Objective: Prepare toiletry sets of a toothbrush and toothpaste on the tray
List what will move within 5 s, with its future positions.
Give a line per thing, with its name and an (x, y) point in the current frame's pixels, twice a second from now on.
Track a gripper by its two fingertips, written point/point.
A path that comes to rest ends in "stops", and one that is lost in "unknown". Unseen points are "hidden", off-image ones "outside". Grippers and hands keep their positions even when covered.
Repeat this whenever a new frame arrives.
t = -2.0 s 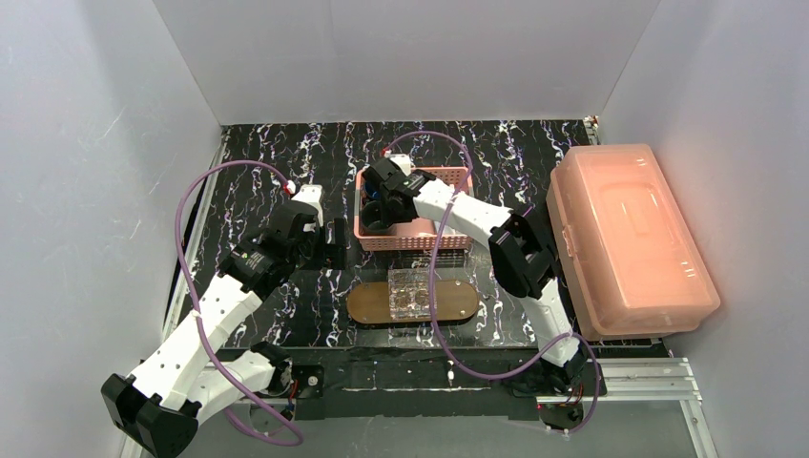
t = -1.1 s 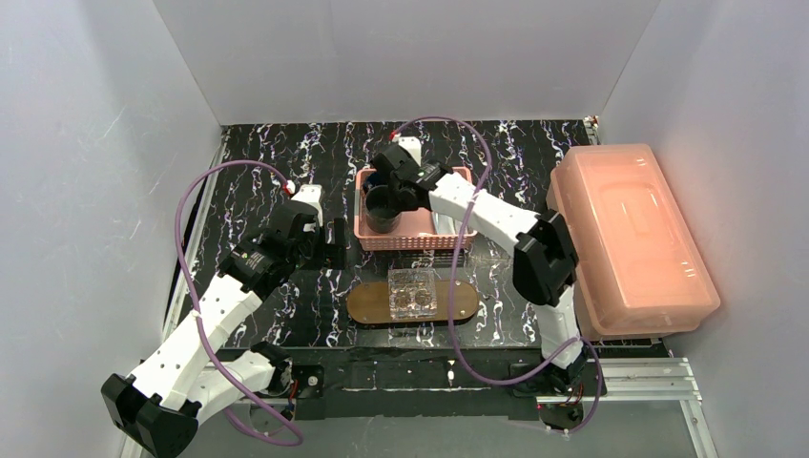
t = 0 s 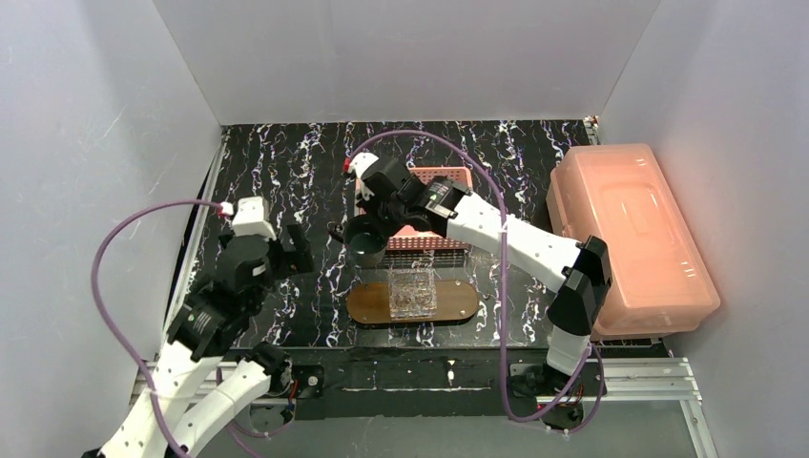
dark green mug: (364, 240) (348, 261) (353, 290) (358, 297) (363, 301) (363, 298) stops
robot's right gripper: (376, 225)/(379, 222) (356, 247)/(358, 244) (355, 270)/(356, 266) (363, 280)/(364, 277) (363, 281)/(364, 278) (365, 279)/(366, 276) (362, 278)/(365, 272) (358, 273)/(363, 259) (354, 239)/(366, 220) (353, 196)/(370, 181) (361, 192)/(378, 182)

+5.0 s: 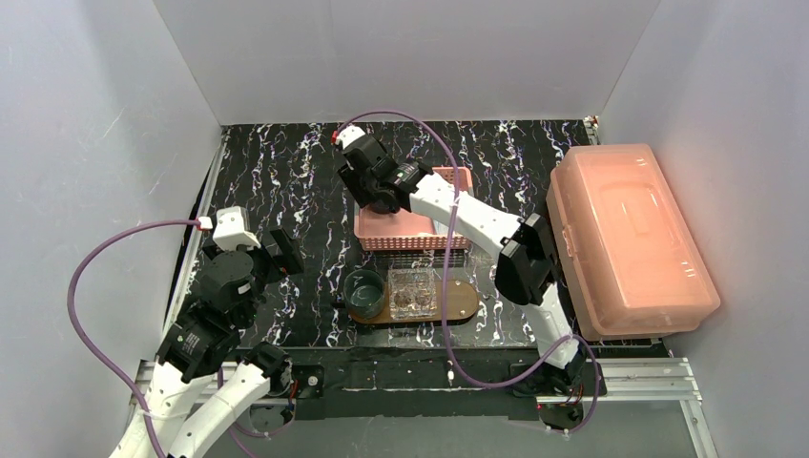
dark blue mug: (382, 191) (382, 191) (382, 191) (381, 194) (380, 195) (390, 188) (415, 205) (459, 233) (472, 256) (467, 288) (463, 301)
robot's right gripper: (359, 193)/(377, 181) (360, 194)/(375, 185) (366, 193)/(379, 187) (366, 200)/(374, 196) (370, 198)/(373, 196) (374, 191)/(377, 189) (406, 210)/(409, 207) (448, 237)/(451, 234) (456, 267)/(459, 264) (453, 301)/(455, 298) (448, 301)/(451, 298)

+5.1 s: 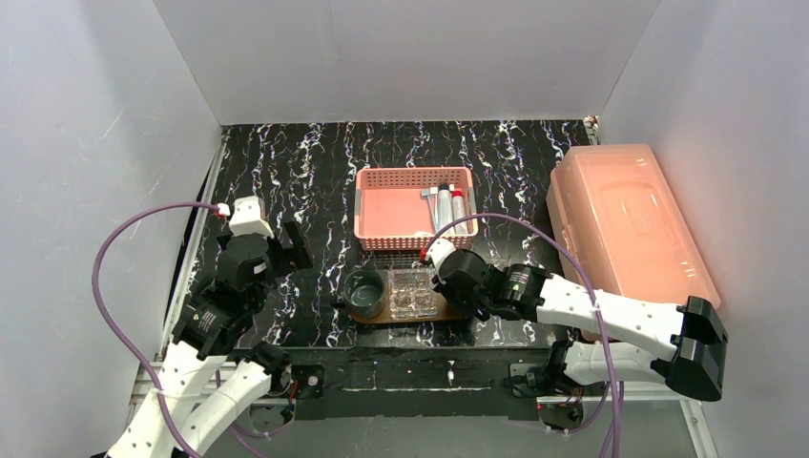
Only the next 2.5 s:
robot's right gripper: (449, 301)/(452, 298) (443, 300)/(446, 297) (443, 302)/(446, 299) (442, 304)/(448, 299) (440, 299)/(448, 291) (444, 286)/(455, 277)

